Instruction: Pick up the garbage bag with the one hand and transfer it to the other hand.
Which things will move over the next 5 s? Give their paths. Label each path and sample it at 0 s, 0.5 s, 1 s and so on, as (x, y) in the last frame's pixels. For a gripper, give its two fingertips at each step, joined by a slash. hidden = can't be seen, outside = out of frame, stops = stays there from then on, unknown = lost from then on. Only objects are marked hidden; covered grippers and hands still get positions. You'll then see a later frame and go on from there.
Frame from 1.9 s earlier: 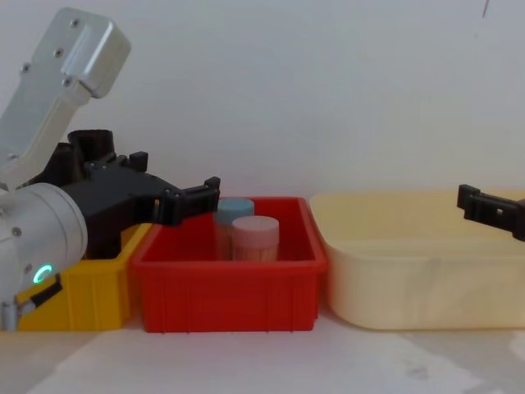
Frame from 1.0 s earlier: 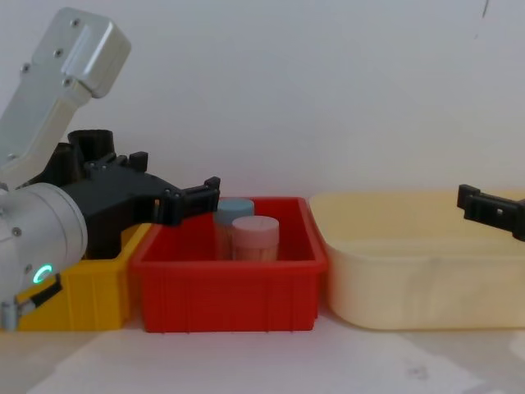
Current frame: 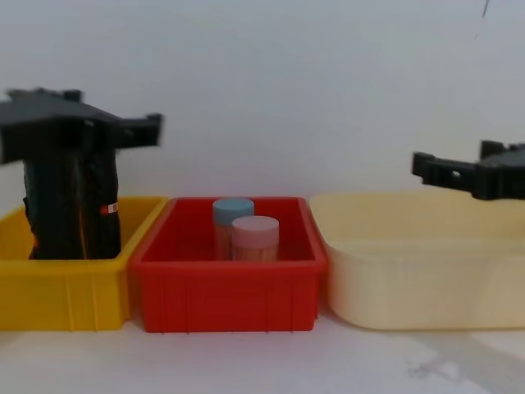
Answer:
left gripper: (157, 130)/(75, 102) (19, 131)/(0, 111) (12, 149)/(0, 131) (33, 171)/(0, 150) (62, 193)/(5, 172) (83, 201)/(17, 182) (96, 199)/(31, 181) (105, 197)/(41, 180) (108, 195)/(45, 178) stops
right gripper: (417, 165)/(486, 152) (336, 133)/(394, 120) (262, 129)/(313, 115) (240, 129)/(288, 117) (230, 129)/(278, 117) (228, 131)/(276, 121) (227, 136)/(274, 126) (229, 156)/(274, 143) (231, 190)/(275, 172) (229, 210)/(272, 188) (227, 231)/(268, 204)

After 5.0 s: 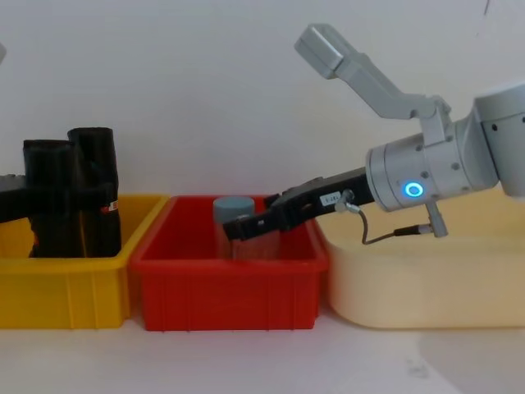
black garbage bag roll: (58, 226) (58, 226) (59, 226) (62, 226) (66, 213) (72, 180) (100, 139) (192, 105) (299, 86) (377, 77) (409, 72)
toothpick jar with pink lid: (256, 258) (256, 258) (256, 258) (256, 258) (256, 243) (256, 205) (282, 158) (365, 124) (459, 151) hidden (523, 241)
left gripper: (109, 194)/(46, 177) (109, 194)/(46, 177) (107, 194)/(49, 178) (99, 194)/(67, 184) (96, 181)/(80, 175) (103, 149)/(86, 145) (130, 105)/(114, 104) (218, 69)/(203, 71) (324, 48)/(308, 51) (402, 39)/(385, 43) (436, 34)/(418, 39)
right gripper: (227, 231)/(268, 204) (229, 236)/(269, 209) (232, 239)/(268, 214) (234, 238)/(257, 219) (236, 221)/(251, 208) (236, 182)/(252, 171) (262, 135)/(278, 126) (347, 102)/(362, 93) (440, 110)/(471, 98) (499, 136)/(523, 121) (499, 137)/(523, 123)

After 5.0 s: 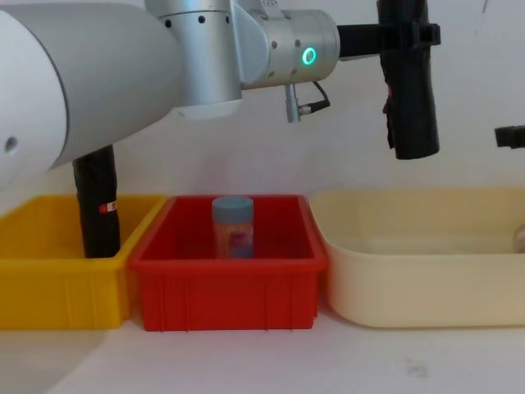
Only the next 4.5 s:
black garbage bag roll: (409, 72) (417, 71) (419, 71) (420, 71) (420, 71) (417, 71) (415, 71) (413, 71) (436, 68) (491, 95)
left gripper: (436, 34)/(418, 39) (444, 33)/(427, 38) (446, 33)/(429, 38) (447, 33)/(430, 38) (447, 33)/(430, 38) (447, 33)/(430, 38) (452, 32)/(426, 38) (456, 31)/(422, 39) (464, 30)/(410, 39) (464, 30)/(410, 39)
right gripper: (499, 137)/(523, 123) (428, 108)/(471, 102) (428, 94)/(469, 85) (412, 107)/(452, 94) (390, 114)/(427, 99) (391, 112)/(409, 103) (390, 112)/(407, 103) (389, 112)/(405, 103) (413, 109)/(429, 101) (465, 127)/(482, 118)

